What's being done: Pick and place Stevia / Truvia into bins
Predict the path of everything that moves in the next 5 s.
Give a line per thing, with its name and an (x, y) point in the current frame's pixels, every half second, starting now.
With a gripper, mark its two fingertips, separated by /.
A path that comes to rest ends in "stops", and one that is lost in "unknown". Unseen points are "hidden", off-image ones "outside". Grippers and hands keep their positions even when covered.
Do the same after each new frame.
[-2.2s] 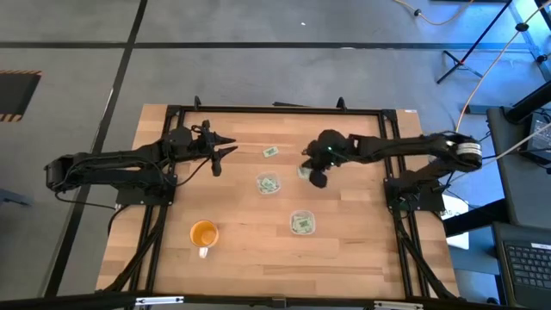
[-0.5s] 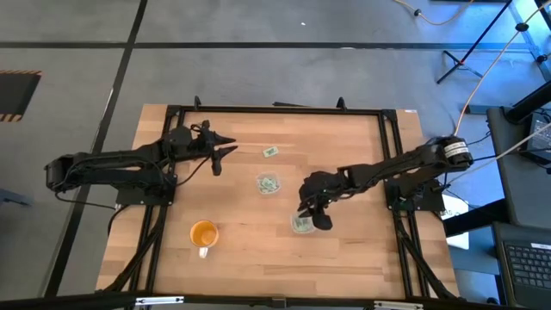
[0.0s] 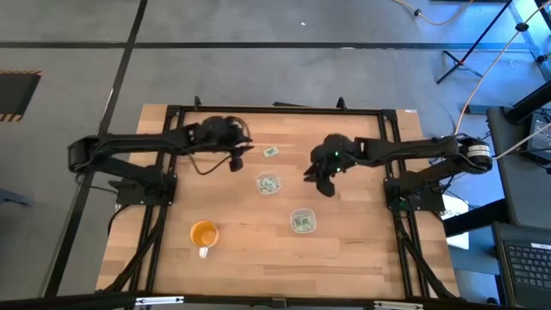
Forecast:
robot's left gripper: (252, 141)/(254, 146) (262, 141)/(262, 147) (261, 141)/(259, 146) (265, 148)/(262, 154) (266, 144)/(265, 150) (265, 136)/(265, 142) (261, 128)/(260, 135) (264, 130)/(263, 138) (269, 133)/(268, 144) (269, 135)/(269, 146) (264, 146)/(263, 157)
robot's right gripper: (304, 182)/(305, 177) (301, 158)/(302, 154) (301, 156)/(302, 152) (301, 153)/(302, 149) (299, 150)/(300, 146) stops

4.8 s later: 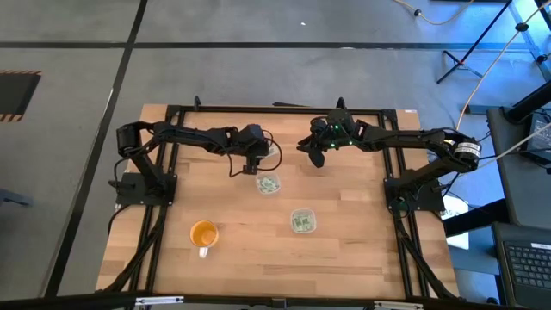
robot's left gripper: (264, 146)/(264, 157) (266, 147)/(265, 157) (266, 149)/(265, 157) (268, 147)/(268, 153) (268, 149)/(269, 153) (268, 152)/(268, 153) (268, 152)/(268, 152) (268, 142)/(268, 142) (271, 136)/(272, 142) (273, 139)/(275, 145) (269, 141)/(272, 149)

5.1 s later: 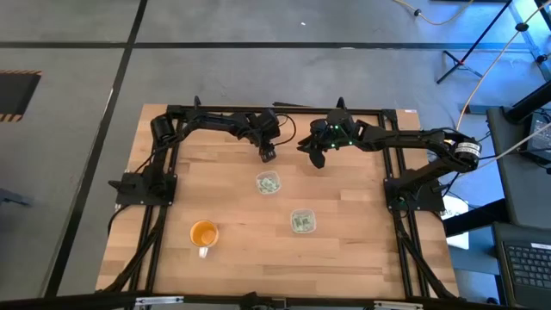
robot's left gripper: (270, 143)/(273, 150) (268, 147)/(269, 152) (270, 147)/(271, 149) (270, 147)/(270, 147) (269, 142)/(269, 142) (269, 156)/(269, 156) (271, 182)/(271, 182) stops
robot's right gripper: (297, 148)/(299, 144) (297, 149)/(299, 144) (297, 149)/(299, 144) (297, 149)/(299, 144) (297, 149)/(299, 144) (299, 151)/(300, 146) (299, 151)/(300, 146) (300, 153)/(301, 148) (320, 154)/(321, 149) (334, 157)/(335, 151) (342, 155)/(342, 149)

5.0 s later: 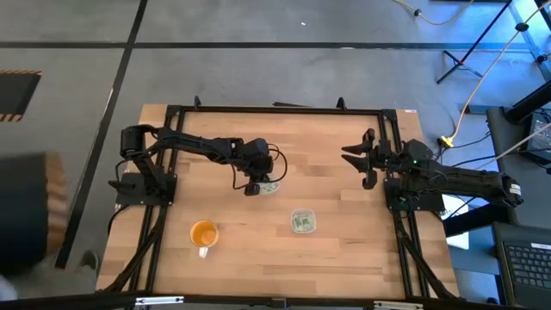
robot's left gripper: (269, 180)/(269, 181) (269, 176)/(268, 180) (267, 164)/(267, 168) (241, 143)/(241, 147) (221, 145)/(221, 149) (209, 145)/(209, 150) (205, 148)/(205, 152) (213, 148)/(213, 152) (213, 141)/(214, 145) stops
robot's right gripper: (342, 155)/(342, 149) (345, 158)/(345, 151) (348, 158)/(348, 151) (344, 155)/(345, 148) (345, 155)/(346, 148) (353, 157)/(354, 150) (354, 153)/(355, 147) (353, 151)/(355, 145) (353, 143)/(356, 139) stops

